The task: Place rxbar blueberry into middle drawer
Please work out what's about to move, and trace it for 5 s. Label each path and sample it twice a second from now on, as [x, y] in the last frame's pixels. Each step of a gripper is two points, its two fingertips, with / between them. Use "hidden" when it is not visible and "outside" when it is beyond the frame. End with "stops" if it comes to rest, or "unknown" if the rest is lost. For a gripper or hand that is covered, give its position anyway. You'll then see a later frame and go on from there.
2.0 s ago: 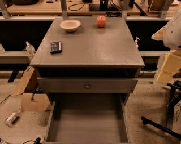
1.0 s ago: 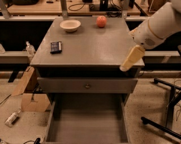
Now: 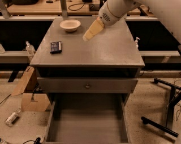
robot gripper with yellow fingers: [85, 39]/[99, 18] [81, 41]/[98, 21] [67, 45]/[88, 26] [55, 47]/[80, 29] [51, 46]/[79, 30] [48, 45]/[78, 33] [48, 46]/[78, 38] [48, 47]/[79, 39] [47, 50]/[77, 42] [47, 51]/[78, 45] [48, 52]/[77, 46]

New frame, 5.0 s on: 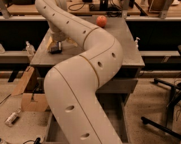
dark blue rxbar blueberry bar: [56, 48] [58, 47] [60, 46] [61, 45] [66, 39] [74, 43] [80, 60] [83, 68] [87, 75] [85, 76] [85, 79]
robot gripper with yellow fingers: [48, 52]/[77, 46] [53, 49]/[68, 47] [55, 49]/[65, 47] [56, 47]/[67, 45] [60, 42]/[72, 41] [68, 46]/[80, 46] [76, 64]/[86, 64] [80, 70]/[87, 71] [84, 77]/[88, 78] [83, 77]/[86, 78] [83, 79]/[87, 80]

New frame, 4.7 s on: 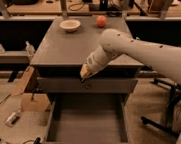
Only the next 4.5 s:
dark blue rxbar blueberry bar: [84, 76] [86, 80] [86, 91] [86, 106] [93, 111] [99, 111] [97, 115] [95, 117] [96, 117] [96, 116]
robot gripper with yellow fingers: [82, 77]/[85, 78] [83, 81]/[87, 82] [83, 92]/[87, 92] [83, 108]/[86, 105] [90, 112]/[93, 110] [96, 112]/[98, 112] [94, 115]/[97, 116] [93, 117]/[95, 119] [92, 117]/[95, 121] [90, 116]/[94, 123]

